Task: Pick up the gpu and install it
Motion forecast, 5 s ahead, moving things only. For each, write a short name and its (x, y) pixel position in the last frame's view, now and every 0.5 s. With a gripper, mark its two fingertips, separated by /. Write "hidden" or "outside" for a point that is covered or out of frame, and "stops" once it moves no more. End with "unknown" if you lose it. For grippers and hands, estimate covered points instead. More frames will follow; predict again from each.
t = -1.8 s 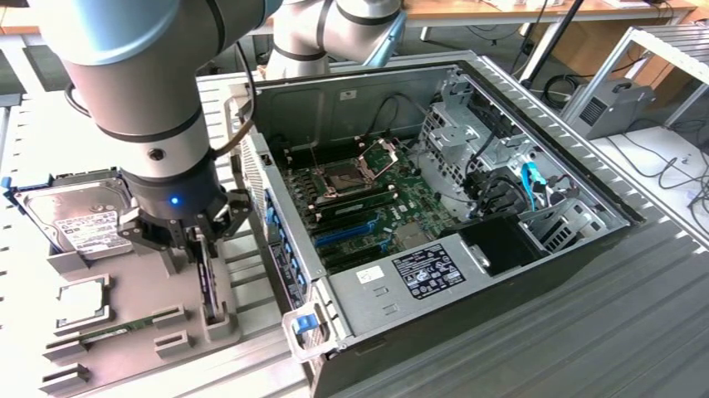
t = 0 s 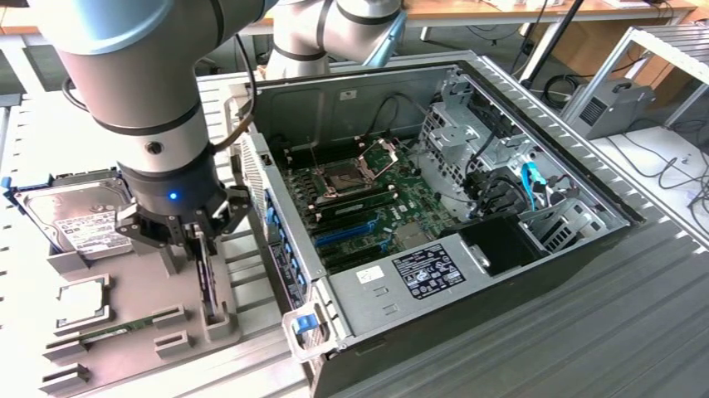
black graphics card: (205, 273) (205, 271) (204, 269) (203, 267) (203, 264) (201, 263) (201, 260) (200, 258) (199, 255) stops
gripper: (212, 250)/(195, 253) (212, 248)/(195, 252) (211, 246)/(195, 250) (210, 244)/(194, 248) (210, 242)/(193, 246) (209, 240)/(193, 244) (209, 238)/(192, 242) (208, 236)/(191, 240) (207, 233)/(190, 237) (207, 231)/(189, 234) (206, 228)/(188, 231)

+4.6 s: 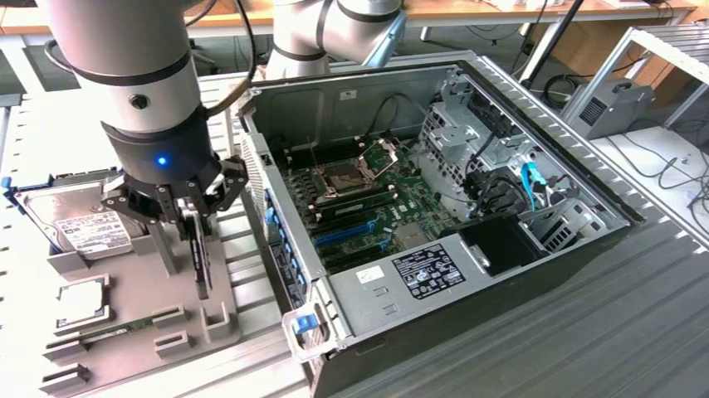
black graphics card: (198, 252) (198, 250) (197, 247) (196, 245) (195, 243) (195, 240) (194, 238) (192, 236) (192, 233) stops
gripper: (206, 230)/(189, 233) (206, 227)/(188, 231) (205, 225)/(187, 229) (204, 222)/(186, 226) (204, 220)/(186, 223) (203, 218)/(185, 221) (202, 215)/(184, 219) (202, 213)/(184, 217) (201, 211)/(183, 215) stops

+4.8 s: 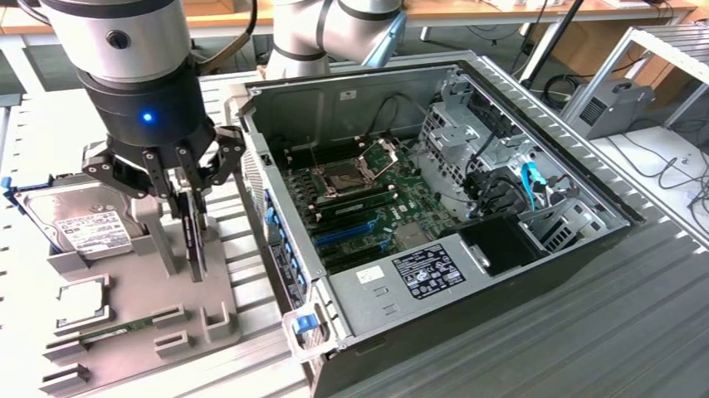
black graphics card: (191, 229) (190, 227) (189, 224) (189, 222) (188, 220) (187, 217) (186, 214) (186, 212) (185, 210) stops
gripper: (200, 208)/(182, 211) (200, 205)/(181, 209) (199, 202)/(180, 206) (198, 200)/(179, 203) (197, 197)/(178, 200) (197, 194)/(177, 198) (196, 192)/(176, 195) (195, 189)/(175, 192) (195, 187)/(174, 190) stops

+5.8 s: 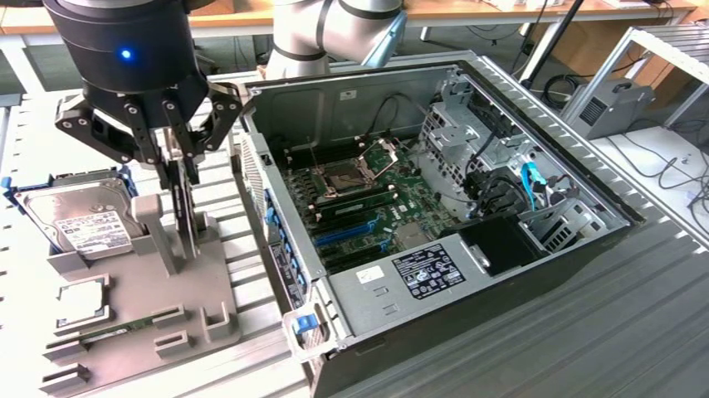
black graphics card: (183, 200) (182, 198) (182, 196) (181, 194) (181, 192) (180, 190) (179, 188) (179, 185) (178, 183) stops
gripper: (192, 179)/(172, 182) (192, 177)/(171, 180) (191, 175)/(170, 178) (191, 173)/(170, 176) (190, 171)/(169, 174) (190, 168)/(168, 172) (189, 166)/(167, 170) (188, 164)/(167, 167) (188, 161)/(166, 165) stops

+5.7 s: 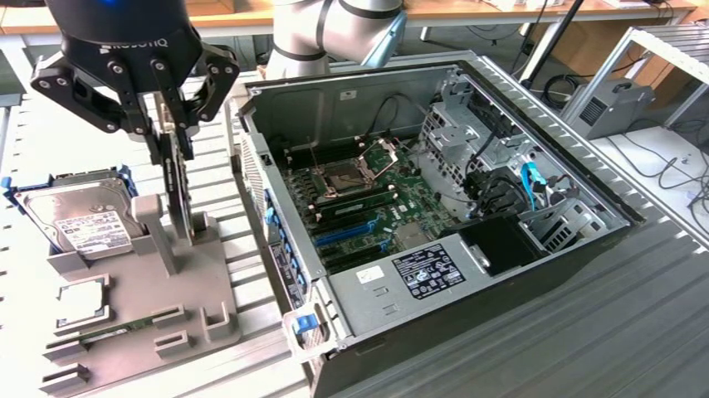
black graphics card: (176, 177) (178, 176) (180, 175) (183, 174) (186, 173) (191, 171) (196, 170) (202, 169) (208, 167) (215, 166) (221, 165)
gripper: (186, 154)/(163, 158) (186, 153)/(163, 156) (186, 153)/(163, 156) (190, 152)/(168, 155) (195, 151)/(173, 154) (200, 150)/(178, 153) (206, 149)/(184, 152) (211, 148)/(190, 151) (218, 147)/(196, 150) (225, 146)/(204, 149) (231, 145)/(210, 148)

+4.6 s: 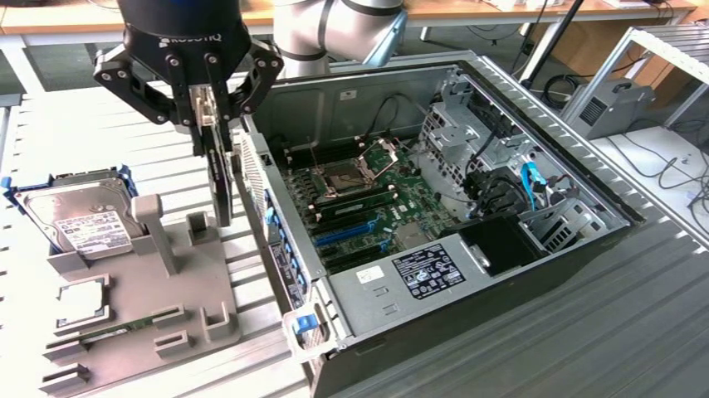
black graphics card: (216, 166) (222, 164) (228, 163) (235, 162) (240, 161) (245, 160) (250, 159) (255, 158) (260, 157) (267, 156) (275, 154)
gripper: (226, 146)/(205, 149) (232, 145)/(211, 148) (237, 144)/(216, 147) (242, 143)/(221, 146) (247, 142)/(227, 145) (252, 141)/(232, 144) (257, 140)/(237, 143) (262, 139)/(242, 142) (267, 138)/(248, 141) (273, 137)/(253, 140) (281, 135)/(262, 138)

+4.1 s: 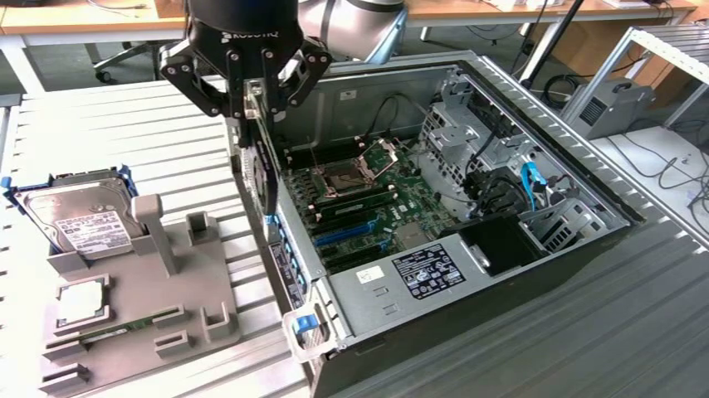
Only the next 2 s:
black graphics card: (261, 157) (269, 156) (276, 154) (283, 153) (289, 151)
gripper: (268, 138)/(249, 141) (275, 137)/(255, 139) (283, 135)/(264, 138) (288, 134)/(269, 137) (294, 133)/(276, 136)

